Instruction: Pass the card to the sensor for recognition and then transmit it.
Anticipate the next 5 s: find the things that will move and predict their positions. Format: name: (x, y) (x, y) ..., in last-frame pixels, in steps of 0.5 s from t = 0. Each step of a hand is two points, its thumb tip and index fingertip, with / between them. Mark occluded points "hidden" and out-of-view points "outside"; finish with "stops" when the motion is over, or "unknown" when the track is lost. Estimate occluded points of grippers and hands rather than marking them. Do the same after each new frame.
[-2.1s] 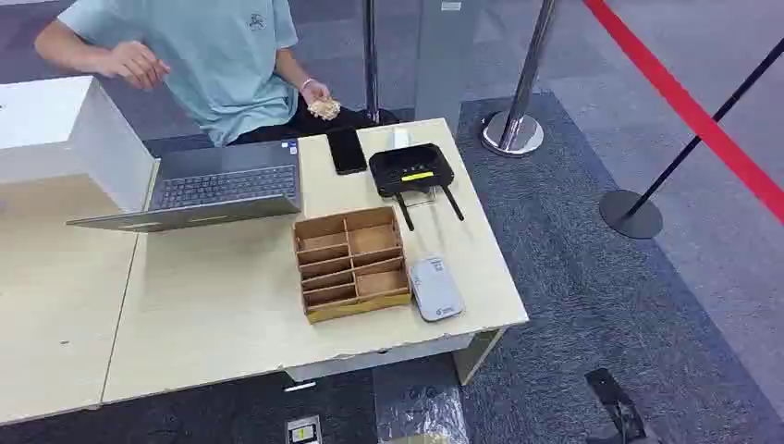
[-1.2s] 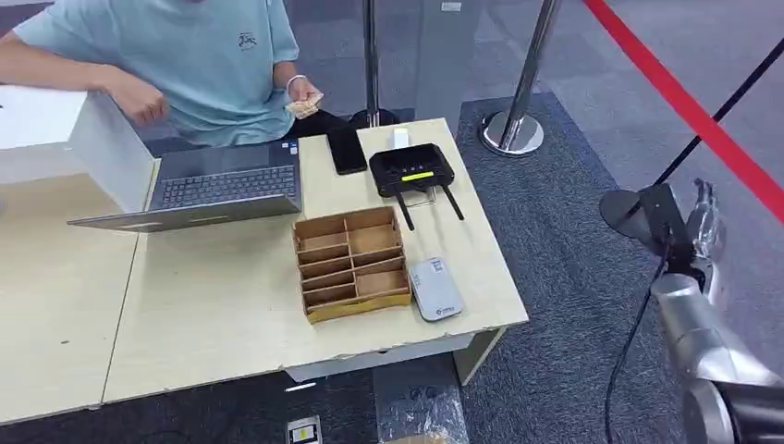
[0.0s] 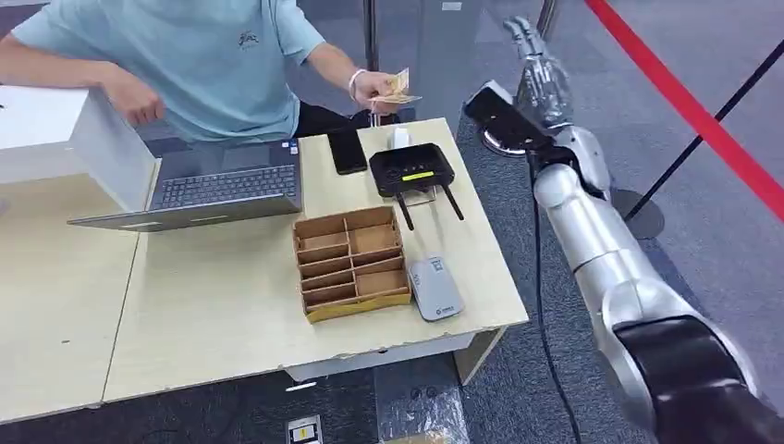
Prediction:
tan card: (398, 86) (385, 114) (384, 128) (391, 137) (397, 151) (430, 182) (483, 232) (463, 234) (431, 207) (425, 212) (426, 235)
stack of tan cards: (394, 99) (370, 138) (367, 150) (337, 139) (249, 114) (238, 101) hidden hidden hidden (208, 99) (213, 101)
human hand on the left: (156, 108)/(162, 115) (156, 108)/(162, 115) (156, 108)/(162, 115) (159, 107)/(164, 114) (163, 103)/(168, 112) (196, 97)/(202, 109) (201, 90)/(209, 103) (202, 88)/(208, 102) (197, 90)/(201, 102) (201, 94)/(192, 107) (202, 102)/(192, 113)
human hand on the right: (391, 90)/(403, 91) (373, 122)/(390, 117) (371, 136)/(388, 130) (341, 128)/(348, 128) (255, 105)/(238, 115) (241, 93)/(233, 108) (187, 80)/(180, 94) (190, 80)/(184, 96) (194, 85)/(186, 101) (207, 94)/(200, 107) (208, 96)/(203, 108)
silver robot hand: (489, 91)/(507, 23) (405, 134)/(402, 61) (387, 146)/(377, 95) (390, 150)/(381, 129) (394, 162)/(390, 145) (428, 190)/(423, 175) (480, 239)/(477, 223) (462, 240)/(458, 223) (430, 215)/(425, 197) (424, 220)/(419, 202) (425, 242)/(421, 224)

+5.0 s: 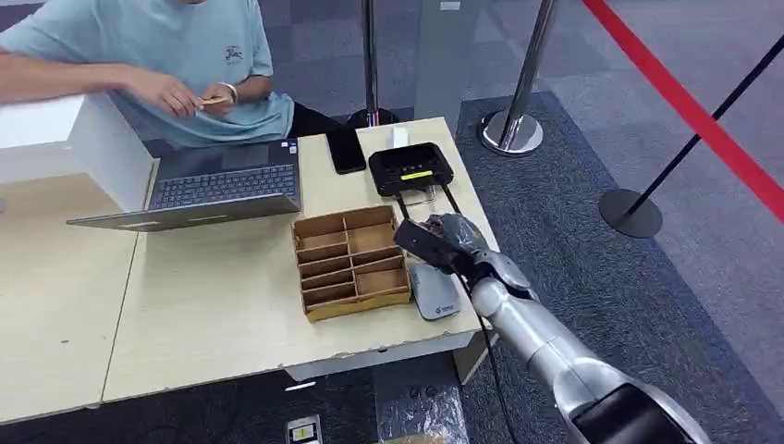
tan card: (426, 235) (416, 251) (414, 260) (410, 255) (394, 229) (367, 155) (328, 122) (285, 125) hidden hidden hidden
stack of tan cards: (213, 101) (205, 97) (217, 102) (196, 91) (197, 96) (193, 89) (193, 87) (193, 87) hidden hidden hidden
wooden desk organizer: (352, 264) (348, 264) (344, 265) (344, 265) (332, 266) stops
human hand on the left: (202, 102)/(192, 113) (198, 97)/(194, 109) (198, 102)/(191, 113) (200, 91)/(206, 108) (196, 92)/(202, 108) (191, 91)/(202, 92) (192, 90)/(205, 86) (191, 90)/(205, 86) (191, 87)/(205, 83) stops
human hand on the right: (208, 96)/(203, 108) (198, 91)/(194, 104) (217, 96)/(205, 107) (189, 82)/(181, 97) (192, 86)/(186, 101) (226, 87)/(208, 114) (296, 118)/(289, 158) (292, 125)/(281, 142) (265, 126)/(262, 140) (239, 127)/(246, 146) (220, 114)/(226, 135)
silver robot hand: (425, 242)/(421, 224) (416, 255)/(412, 238) (414, 262)/(410, 245) (412, 256)/(408, 238) (396, 229)/(393, 210) (367, 160)/(364, 141) (330, 130)/(322, 113) (306, 140)/(303, 103) (305, 138)/(305, 89) (309, 130)/(311, 74) (334, 137)/(338, 76)

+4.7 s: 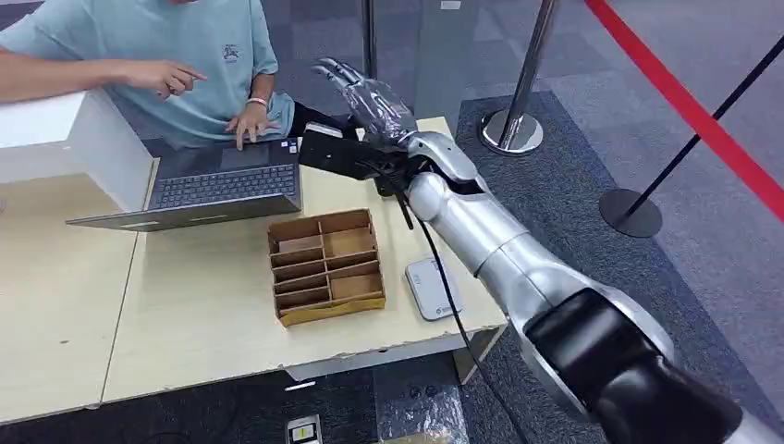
tan card: hidden hidden (196, 83) (237, 127) (305, 199) (359, 257) stops
stack of tan cards: hidden hidden (192, 83) hidden hidden hidden hidden hidden (192, 86) (204, 94) (211, 102)
human hand on the left: (190, 82)/(206, 78) (191, 82)/(206, 78) (192, 82)/(207, 77) (192, 87)/(207, 83) (191, 95)/(206, 94) (190, 100)/(206, 100) (190, 92)/(206, 91) (191, 84)/(206, 83) (193, 80)/(204, 82) (198, 84)/(198, 94) (203, 87)/(195, 101)
human hand on the right: (228, 128)/(240, 148) (215, 105)/(216, 126) (201, 82)/(192, 103) (237, 117)/(229, 137) (305, 191)/(307, 207) (348, 238)/(356, 251) (287, 174)/(288, 190) (226, 111)/(220, 129) (191, 76)/(182, 93) (202, 87)/(194, 100) (206, 90)/(196, 101)
silver robot hand: (310, 128)/(314, 67) (350, 144)/(354, 81) (390, 160)/(394, 95) (404, 178)/(408, 112) (402, 196)/(403, 131) (399, 214)/(398, 150) (391, 229)/(388, 168) (382, 245)/(379, 185) (364, 259)/(358, 202) (334, 264)/(324, 209) (317, 259)/(309, 208)

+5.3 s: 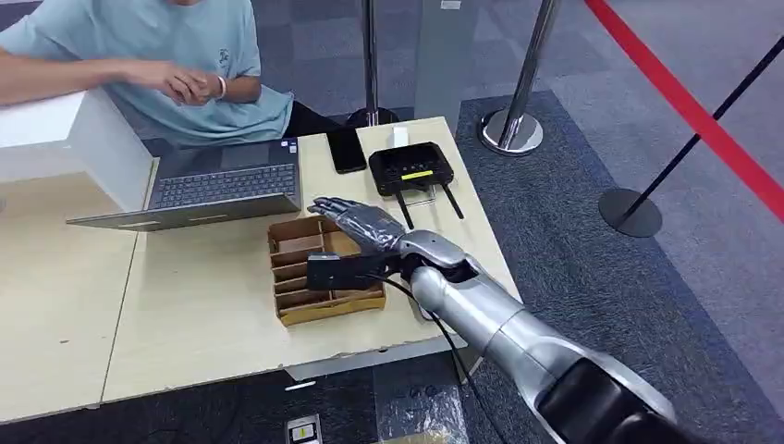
human hand on the right: (194, 78)/(185, 93) (191, 81)/(184, 96) (192, 82)/(185, 97) (192, 83)/(186, 99) (192, 84)/(186, 100) (192, 85)/(185, 101) (192, 86)/(185, 102) (192, 88)/(186, 103) (195, 94)/(190, 109) (207, 114)/(208, 131) (219, 135)/(227, 154)
silver robot hand: (315, 256)/(309, 207) (321, 258)/(321, 212) (330, 253)/(332, 204) (347, 265)/(356, 242) (347, 268)/(355, 247) (347, 271)/(354, 251) (345, 269)/(349, 251) (343, 267)/(344, 251) (341, 264)/(340, 249) (340, 261)/(336, 245) (338, 257)/(333, 241)

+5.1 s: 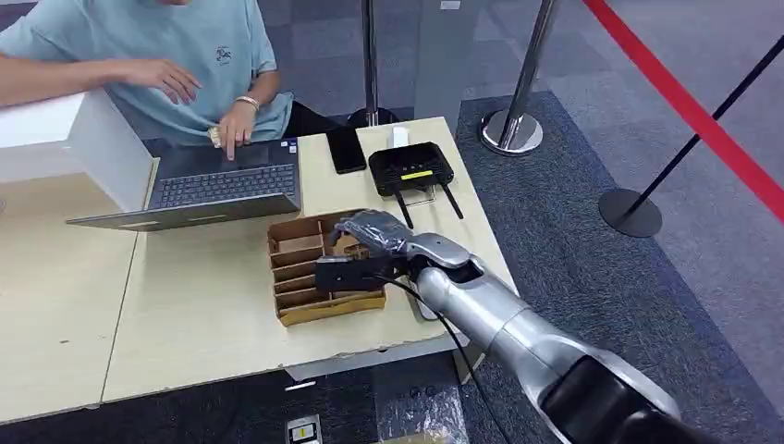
tan card: (349, 248) (343, 245) (349, 255) (361, 264) hidden hidden hidden (370, 271) (370, 271) hidden (370, 263)
stack of tan cards: (218, 136) (232, 132) (233, 132) (229, 117) (208, 80) (189, 118) (185, 150) (190, 152) (204, 143) (216, 138) (220, 129)
wooden desk organizer: (326, 266) (326, 266) (326, 266) (333, 274) (338, 279) stops
human hand on the left: (189, 90)/(201, 87) (186, 91)/(197, 90) (187, 93)/(198, 93) (186, 90)/(197, 90) (193, 76)/(206, 74) (185, 73)/(197, 70) (179, 76)/(190, 72) (180, 80)/(191, 77) stops
human hand on the right: (222, 139)/(230, 158) (236, 135)/(246, 151) (238, 135)/(247, 151) (233, 119)/(243, 136) (210, 77)/(201, 94) (191, 118)/(189, 137) (186, 151)/(194, 173) (193, 154)/(202, 175) (209, 145)/(220, 162) (221, 141)/(232, 158) (226, 132)/(235, 150)
silver robot hand: (338, 256)/(332, 240) (333, 254)/(326, 239) (339, 262)/(336, 248) (345, 267)/(349, 258) (344, 266)/(347, 256) (322, 253)/(325, 239) (320, 242)/(325, 222) (339, 238)/(347, 214) (352, 242)/(363, 221) (355, 253)/(366, 227) (361, 265)/(372, 234)

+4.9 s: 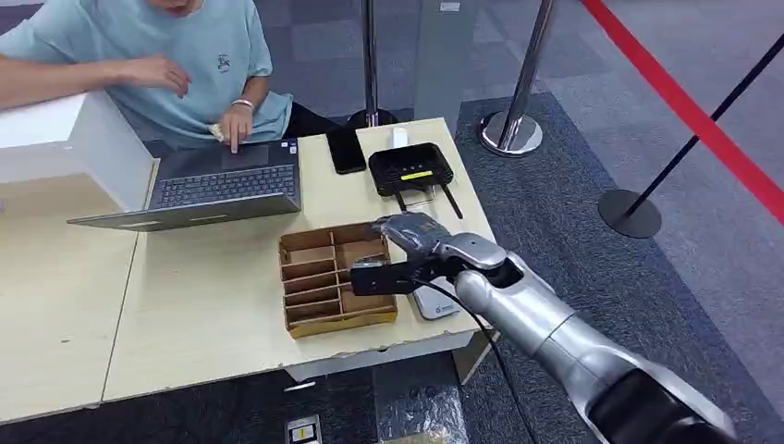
stack of tan cards: (219, 131) (226, 122) (236, 118) (252, 102) (262, 76) (260, 79) (252, 71) (223, 29) hidden hidden hidden
human hand on the right: (224, 134)/(234, 152) (232, 125)/(239, 143) (242, 120)/(248, 137) (256, 102)/(264, 119) (262, 81)/(272, 92) (261, 84)/(270, 97) (253, 76)/(259, 90) (224, 33)/(218, 48) outside outside outside
silver robot hand: (360, 264)/(374, 231) (363, 267)/(369, 243) (363, 261)/(370, 239) (359, 258)/(371, 244) (355, 262)/(365, 250) (350, 262)/(357, 244) (345, 261)/(351, 244) (347, 263)/(354, 247) (354, 265)/(362, 251) (361, 263)/(366, 251) (353, 258)/(358, 243)

